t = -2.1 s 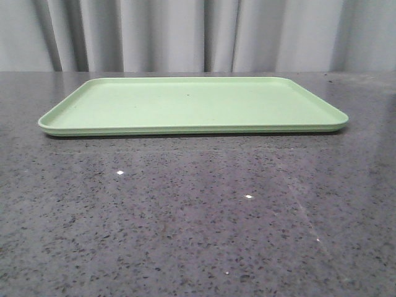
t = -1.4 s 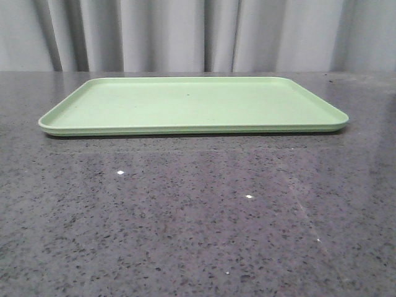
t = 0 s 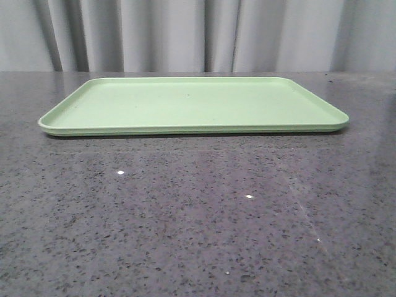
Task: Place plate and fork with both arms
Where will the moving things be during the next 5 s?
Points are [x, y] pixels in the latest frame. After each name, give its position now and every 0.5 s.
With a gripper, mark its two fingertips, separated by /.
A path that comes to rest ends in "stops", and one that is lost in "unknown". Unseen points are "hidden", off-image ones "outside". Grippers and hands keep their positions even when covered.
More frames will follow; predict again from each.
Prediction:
pale pink plate: hidden hidden hidden [3, 114] [7, 88] [25, 56] [73, 32] [160, 63] [190, 88] [183, 90] [177, 93]
yellow fork: hidden hidden hidden hidden hidden hidden [91, 27] [186, 59] [212, 87] [206, 90] [200, 93]
light blue spoon: hidden hidden hidden hidden hidden hidden [64, 27] [163, 60] [191, 87] [184, 90] [178, 93]
robot's left gripper: outside outside outside outside outside outside outside [114, 66]/[115, 65] [131, 86]/[132, 86] [128, 91]/[129, 90] [116, 94]/[118, 93]

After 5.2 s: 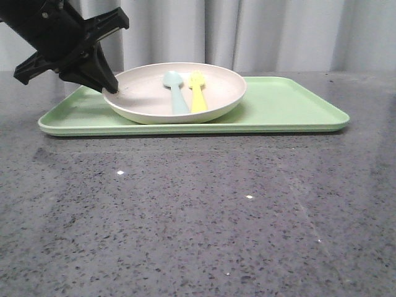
pale pink plate: [174, 93] [177, 96] [179, 98] stops
robot's left gripper: [116, 95]/[118, 94] [121, 104]/[122, 103] [122, 95]/[128, 92] [109, 97]/[135, 84] [34, 27]/[64, 17] outside outside outside outside outside outside
robot's right gripper: outside outside outside outside outside outside outside outside outside [215, 4]/[247, 11] [191, 49]/[222, 49]

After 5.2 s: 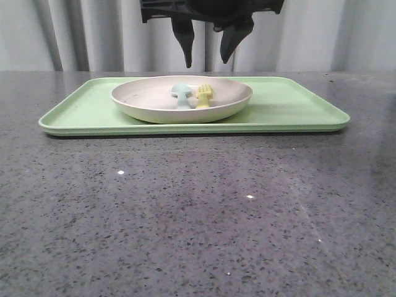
yellow fork: [204, 98] [204, 98] [204, 98] [204, 98] [204, 98] [205, 98] [210, 98] [211, 97] [219, 88] [234, 77] [252, 85]
robot's right gripper: [192, 64]/[222, 63] [197, 73]/[227, 72] [192, 97]/[221, 96] [192, 103]/[221, 101] [191, 105]/[219, 104] [195, 106]/[216, 105] [205, 107]/[212, 107] [205, 107]/[212, 107] [206, 107]/[212, 106] [230, 68]/[235, 68] [265, 74]/[270, 74]

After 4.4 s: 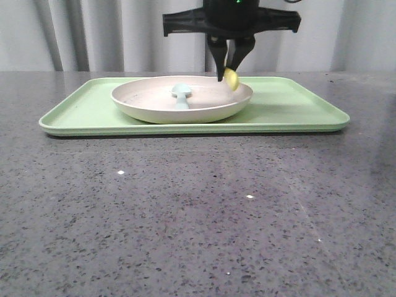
yellow fork: [230, 75] [248, 83] [266, 91] [276, 97] [275, 102] [273, 100] [273, 101] [273, 102] [273, 104] stops
robot's right gripper: [221, 81]/[227, 81] [260, 65]/[265, 65] [268, 106]/[273, 107] [266, 103]/[271, 104] [263, 108]/[268, 110] [263, 108]/[268, 109] [263, 108]/[268, 110] [258, 106]/[273, 111] [256, 105]/[273, 110] [280, 38]/[300, 43] outside

